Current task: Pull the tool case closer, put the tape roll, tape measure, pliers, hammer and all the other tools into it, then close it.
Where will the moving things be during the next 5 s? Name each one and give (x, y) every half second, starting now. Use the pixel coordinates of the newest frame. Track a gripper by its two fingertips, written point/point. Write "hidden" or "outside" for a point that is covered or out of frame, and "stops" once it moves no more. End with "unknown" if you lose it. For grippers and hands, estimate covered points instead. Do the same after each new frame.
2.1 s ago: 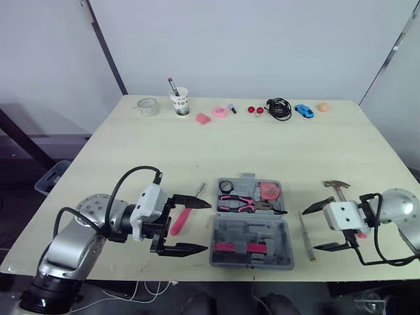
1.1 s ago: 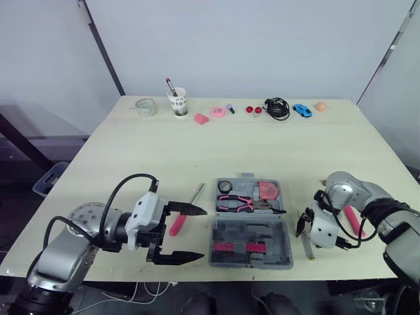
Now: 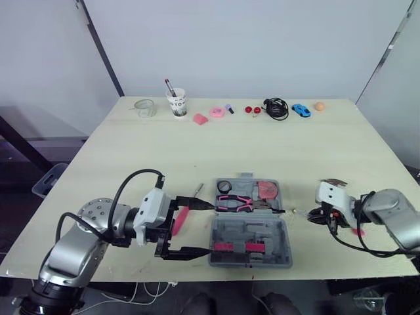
clear tester screwdriver: (314, 217) (312, 227) (316, 222) (316, 222) (314, 220) (303, 212) (272, 214) (251, 219) (244, 219) (239, 220) (239, 220)
left gripper: (216, 207)/(213, 251) (217, 205)/(215, 249) (216, 203)/(215, 245) (201, 196)/(200, 234) (198, 195)/(196, 233) (195, 196)/(193, 234) (188, 198)/(185, 236) (181, 201)/(177, 239) (178, 203)/(175, 240) stops
right gripper: (308, 213)/(308, 219) (311, 219)/(306, 222) (318, 209)/(301, 214) (319, 213)/(298, 222) (315, 215)/(304, 220) (300, 208)/(296, 213) (269, 210)/(267, 216) (248, 216)/(246, 221) (241, 217)/(239, 222) (235, 219)/(234, 224) (234, 217)/(233, 222)

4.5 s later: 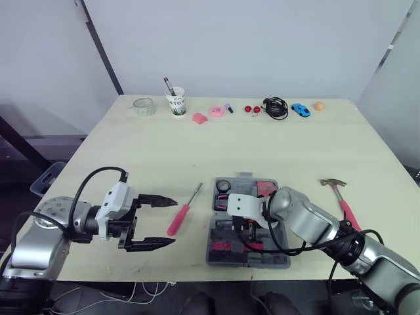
left gripper: (178, 203)/(176, 240) (178, 205)/(176, 242) (178, 207)/(175, 244) (178, 208)/(175, 245) (178, 208)/(175, 245) (178, 208)/(175, 245) (177, 204)/(177, 239) (160, 201)/(172, 226) (142, 217)/(160, 235) (130, 225)/(150, 242) (144, 210)/(160, 232)
right gripper: (235, 219)/(234, 224) (234, 217)/(233, 222) (232, 215)/(232, 219) (232, 214)/(232, 218) (233, 216)/(233, 220) (233, 217)/(233, 220) (235, 204)/(235, 207) (285, 193)/(284, 196) (345, 216)/(333, 219) (380, 232)/(353, 238) (372, 218)/(346, 224)

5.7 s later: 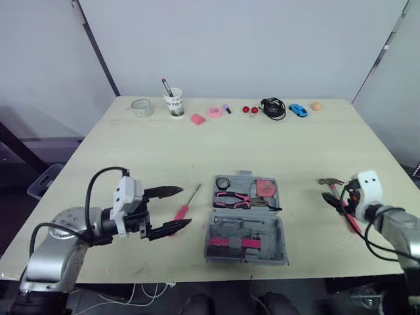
pink-handled hammer: (345, 205) (345, 205) (340, 203) (334, 208) (316, 225) (308, 227) (305, 227) (305, 227) (305, 227) (306, 225) (311, 219)
left gripper: (183, 189)/(192, 220) (198, 186)/(204, 219) (203, 182)/(210, 218) (207, 181)/(214, 217) (213, 182)/(217, 220) (209, 182)/(213, 219) (205, 182)/(210, 217) (204, 183)/(209, 217) (205, 183)/(211, 219) (206, 182)/(213, 218) (208, 182)/(215, 218)
right gripper: (344, 186)/(322, 193) (339, 181)/(320, 190) (334, 184)/(323, 188) (328, 190)/(322, 192) (312, 202)/(305, 205) (323, 196)/(310, 203) (324, 190)/(314, 208) (303, 196)/(313, 222) (294, 208)/(315, 224) (301, 207)/(312, 214) (318, 209)/(320, 213)

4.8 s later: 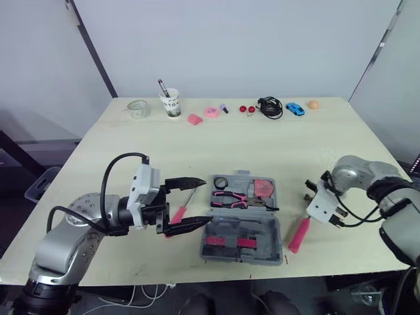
pink-handled hammer: (307, 221) (318, 216) (308, 208) (304, 209) (304, 209) (304, 209) (308, 206) (301, 207) (277, 217) (254, 228) (246, 230)
left gripper: (206, 182)/(213, 218) (212, 182)/(217, 218) (216, 183)/(221, 219) (217, 183)/(222, 219) (217, 183)/(221, 220) (215, 189)/(217, 227) (211, 189)/(210, 228) (203, 191)/(200, 229) (190, 196)/(186, 234) (177, 202)/(173, 239) (175, 203)/(170, 240)
right gripper: (312, 207)/(316, 211) (327, 212)/(327, 216) (318, 214)/(314, 218) (319, 207)/(306, 212) (316, 197)/(297, 209) (314, 209)/(300, 217) (315, 208)/(307, 213) (307, 209)/(304, 212) (285, 217)/(282, 222) (262, 225)/(260, 231) (254, 227)/(253, 233)

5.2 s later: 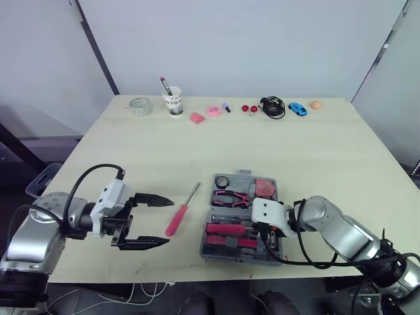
left gripper: (175, 203)/(169, 240) (176, 203)/(172, 240) (184, 199)/(179, 238) (185, 205)/(182, 243) (177, 196)/(185, 226) (153, 213)/(168, 235) (129, 230)/(152, 245) (148, 215)/(171, 227) (169, 201)/(194, 209) (178, 205)/(195, 210) (178, 208)/(191, 211)
right gripper: (253, 228)/(252, 233) (251, 223)/(250, 237) (236, 222)/(236, 226) (237, 226)/(237, 230) (271, 192)/(270, 195) (321, 215)/(309, 223) (371, 239)/(348, 251) (339, 215)/(324, 238) (291, 192)/(285, 226) (285, 190)/(279, 223) (281, 190)/(276, 224)

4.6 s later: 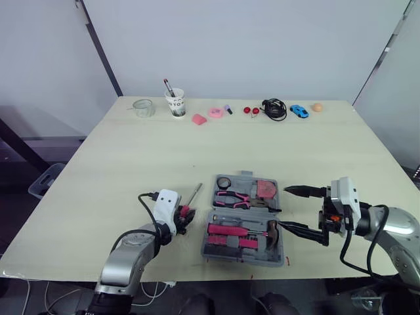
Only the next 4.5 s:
pink-handled screwdriver: (184, 211) (182, 211) (173, 210) (189, 215) (208, 227) (226, 243) (236, 249) (243, 251) stops
left gripper: (180, 207)/(196, 210) (177, 208)/(190, 211) (169, 208)/(178, 212) (187, 210)/(192, 219) (206, 220)/(209, 232) (224, 236)/(225, 248) (234, 244)/(235, 254) (243, 247)/(243, 257) stops
right gripper: (283, 189)/(278, 222) (281, 191)/(276, 225) (278, 192)/(274, 226) (282, 197)/(277, 231) (289, 205)/(285, 240) (298, 216)/(295, 253) (301, 222)/(298, 259) (300, 222)/(297, 260) (300, 221)/(296, 258) (297, 222)/(293, 259)

